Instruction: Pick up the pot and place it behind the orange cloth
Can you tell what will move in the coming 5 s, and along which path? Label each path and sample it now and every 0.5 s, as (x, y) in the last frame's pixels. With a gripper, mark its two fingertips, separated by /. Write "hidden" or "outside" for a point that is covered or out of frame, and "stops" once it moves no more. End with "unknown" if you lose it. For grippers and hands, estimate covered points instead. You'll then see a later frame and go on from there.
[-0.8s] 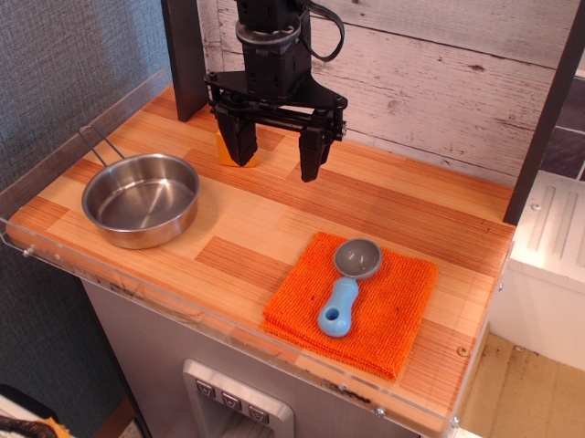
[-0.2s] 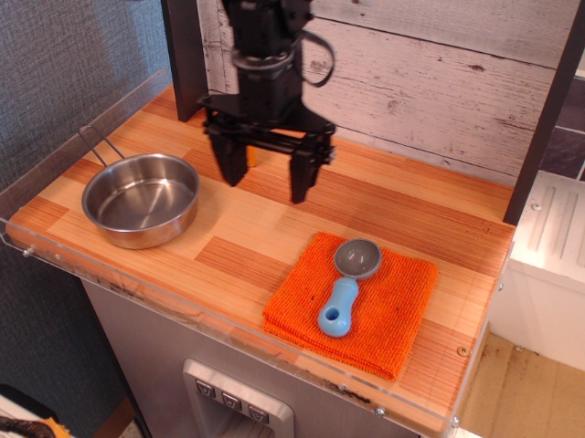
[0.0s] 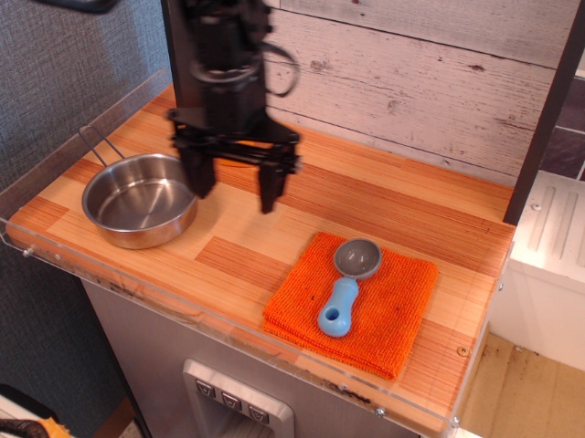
steel pot: (141, 199) (141, 199) (141, 199) (133, 204) (149, 198) (202, 177) (255, 155) (326, 165) (378, 183) (398, 192) (400, 196)
black robot gripper: (202, 196)/(266, 212) (151, 206)/(208, 223) (144, 221)/(197, 240) (156, 231)/(186, 244) (184, 229)/(200, 239) (236, 209)/(251, 219) (288, 190)/(302, 199) (362, 201)/(375, 210) (410, 219)/(425, 227) (425, 224)/(444, 235) (410, 208)/(449, 227)

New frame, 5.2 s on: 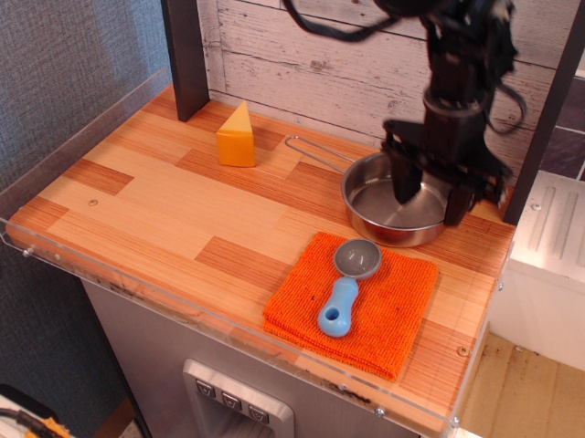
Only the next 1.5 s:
black robot gripper: (403, 202)/(451, 224) (316, 146)/(378, 170) (230, 154)/(296, 177) (194, 172)/(260, 196)

